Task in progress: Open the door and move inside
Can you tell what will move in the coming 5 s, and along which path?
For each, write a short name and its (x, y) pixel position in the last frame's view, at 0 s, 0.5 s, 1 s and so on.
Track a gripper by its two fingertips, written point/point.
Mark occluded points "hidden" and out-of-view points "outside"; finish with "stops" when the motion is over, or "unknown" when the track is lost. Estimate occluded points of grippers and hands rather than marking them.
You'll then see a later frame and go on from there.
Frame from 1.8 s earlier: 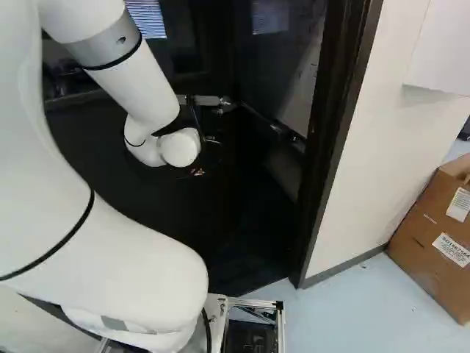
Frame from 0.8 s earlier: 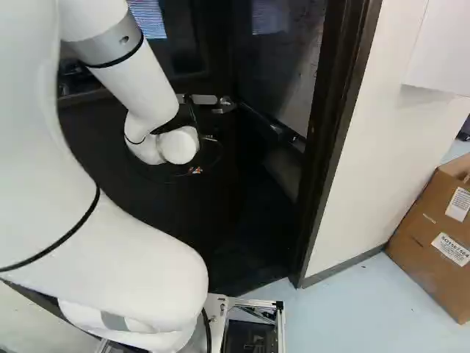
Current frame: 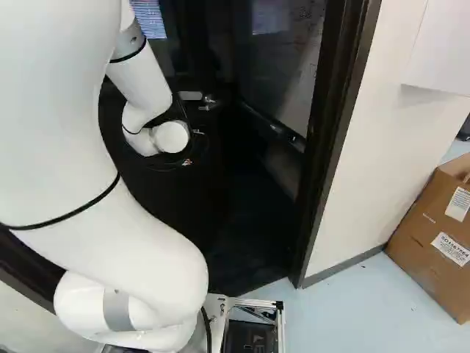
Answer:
dark door with glass panel: (139, 135) (130, 133) (123, 132) (115, 132) (108, 131) (99, 130) (90, 130) (81, 130) (73, 131) (66, 131) (59, 132)
black robot gripper: (181, 115)/(194, 116) (171, 114)/(184, 114) (162, 113)/(175, 113) (153, 113)/(165, 113) (145, 112)/(156, 112) (135, 112)/(146, 112) (126, 112)/(136, 112) (116, 112)/(126, 112) (108, 113)/(118, 113) (100, 115)/(110, 115) (93, 116)/(103, 116)

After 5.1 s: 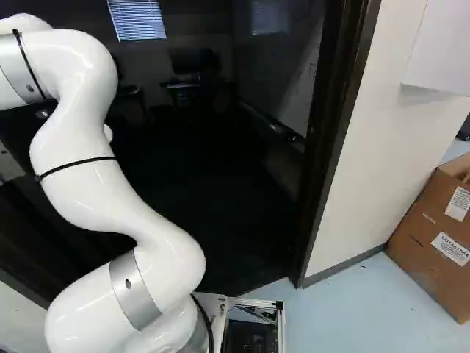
dark door with glass panel: (57, 132) (53, 133) (50, 134) (47, 135) (46, 136) stops
black robot gripper: (91, 116)/(101, 116) (96, 115)/(106, 115) (103, 114)/(113, 114) (112, 113)/(123, 113) (118, 113)/(130, 113) (125, 113)/(137, 113) (136, 114)/(148, 115) (148, 115)/(161, 116) (162, 117)/(175, 118) (174, 118)/(188, 120) (183, 119)/(196, 122)

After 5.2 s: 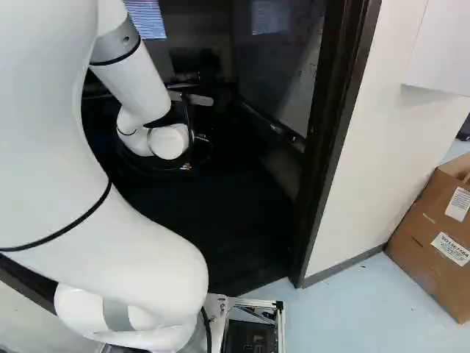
dark door with glass panel: (43, 138) (43, 138) (43, 138) (43, 138) (41, 139) (37, 144) (38, 151) (39, 158) (40, 167) (42, 177) (40, 187)
black robot gripper: (187, 120)/(200, 122) (193, 121)/(206, 123) (200, 121)/(213, 124) stops

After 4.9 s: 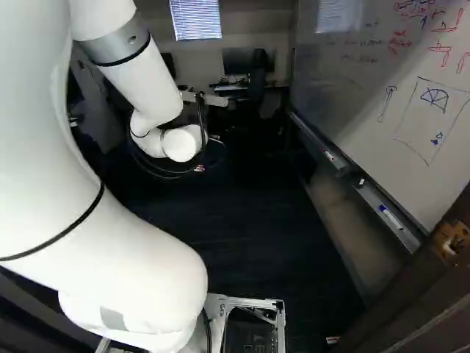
dark door with glass panel: (40, 185) (38, 195) (36, 206) (36, 217) (35, 228) (34, 244) (31, 260) (28, 275) (25, 288) (15, 302) (9, 309)

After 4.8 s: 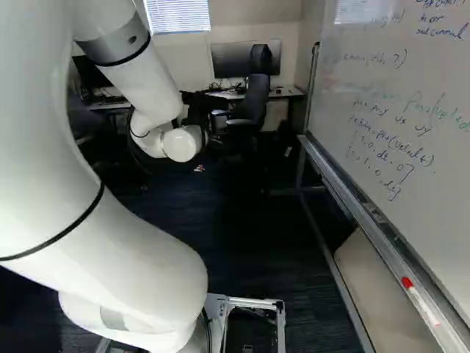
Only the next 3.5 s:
black robot gripper: (200, 121)/(213, 124) (200, 121)/(213, 124) (200, 121)/(213, 124) (200, 123)/(213, 125) (199, 131)/(213, 133) (197, 144)/(212, 146) (196, 157)/(211, 159) (195, 165)/(211, 168)

